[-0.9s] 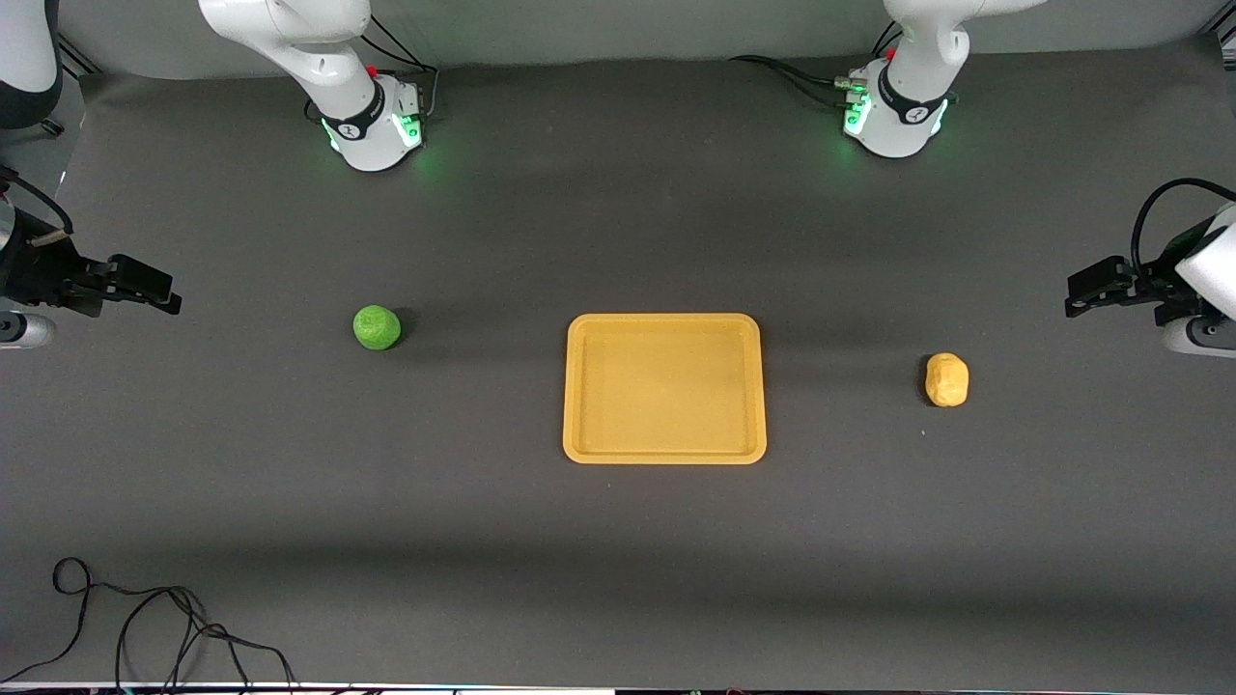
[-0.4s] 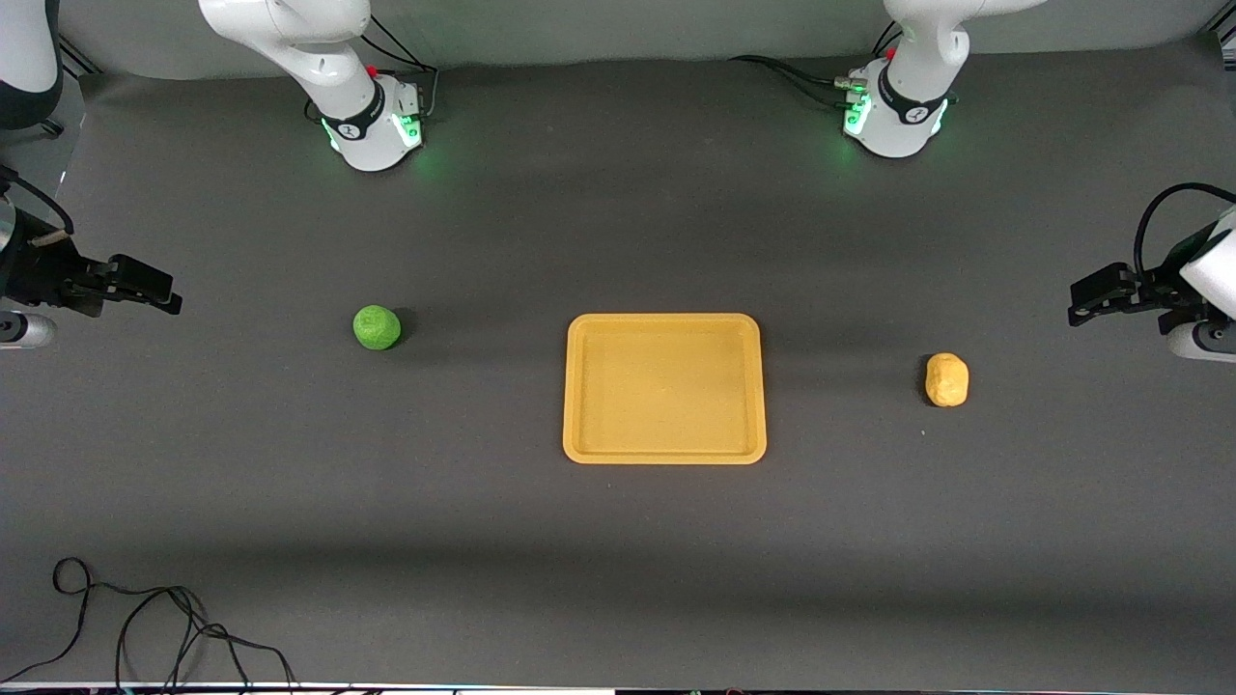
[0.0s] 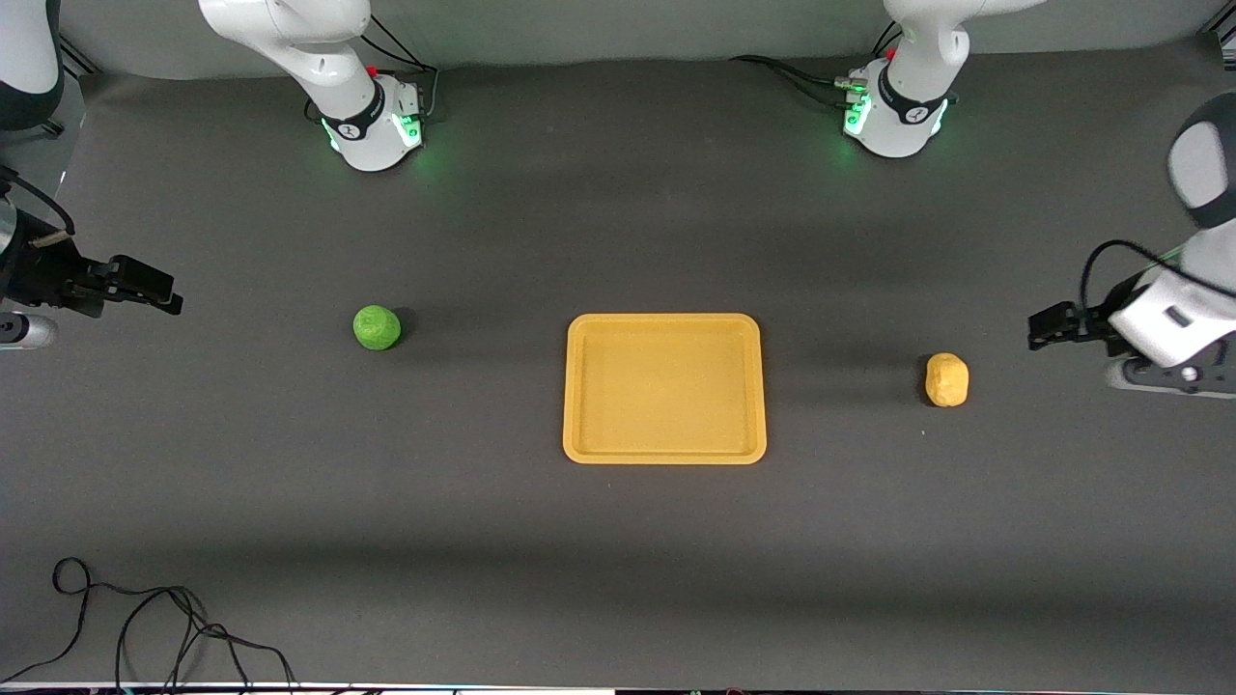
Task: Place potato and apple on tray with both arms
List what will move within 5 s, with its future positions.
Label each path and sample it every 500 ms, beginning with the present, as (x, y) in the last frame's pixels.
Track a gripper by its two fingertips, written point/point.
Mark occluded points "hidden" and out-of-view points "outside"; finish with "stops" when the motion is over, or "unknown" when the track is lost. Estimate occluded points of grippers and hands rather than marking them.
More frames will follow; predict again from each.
yellow potato: (946, 380) (946, 380) (946, 379) (946, 379) (939, 375) (850, 373) (750, 375) (732, 378) stops
green apple: (377, 328) (377, 328) (377, 328) (377, 328) (377, 328) (377, 328) (377, 328) (377, 328) (377, 326) (345, 316) (310, 301)
robot's left gripper: (1034, 343)/(1106, 348) (968, 379)/(1027, 384) (935, 387)/(986, 394) (938, 375)/(974, 381) (937, 380)/(965, 383) (850, 374)/(881, 375) (715, 367)/(743, 369) (719, 378)/(747, 380) (718, 380)/(759, 383) (791, 355)/(855, 356) (938, 327)/(1012, 330)
robot's right gripper: (104, 310)/(177, 308) (104, 310)/(177, 308) (104, 310)/(177, 308) (113, 310)/(185, 307) (185, 268)/(255, 262) (231, 248)/(294, 241) (301, 298)/(355, 292) (346, 335)/(394, 330) (362, 336)/(397, 333) (333, 328)/(371, 324) (274, 310)/(321, 306)

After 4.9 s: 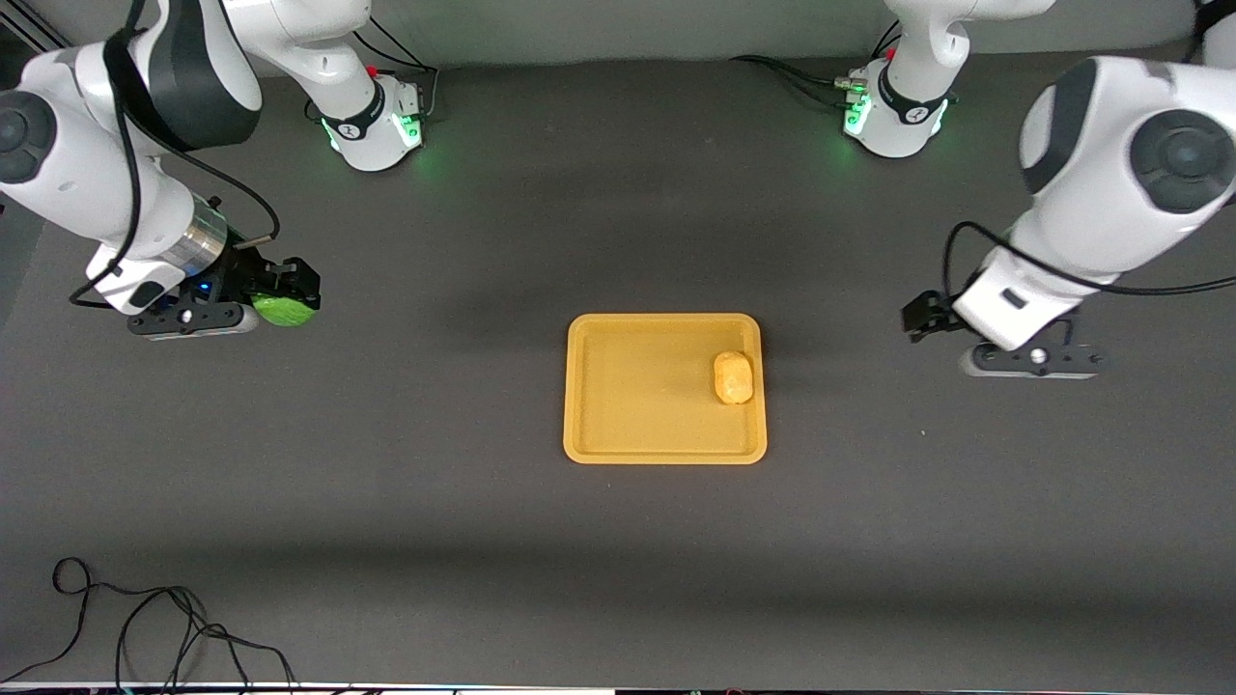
green apple: (286, 297) (453, 319) (610, 320) (675, 342) (661, 382) stops
robot's left gripper: (918, 335)/(991, 336) (1025, 269)/(1110, 274) (1060, 252)/(1148, 260) (1075, 257)/(1157, 268) (1068, 264)/(1151, 275) (1066, 267)/(1148, 278) (1066, 267)/(1148, 278) (1064, 272)/(1146, 284) stops
robot's right gripper: (270, 308)/(316, 304) (438, 325)/(487, 327) (627, 307)/(672, 315) (644, 365)/(684, 374) (642, 388)/(679, 395) (635, 383)/(687, 394) (582, 324)/(647, 340) (390, 312)/(467, 321) (179, 298)/(255, 300) (96, 302)/(171, 304) (91, 302)/(166, 305)

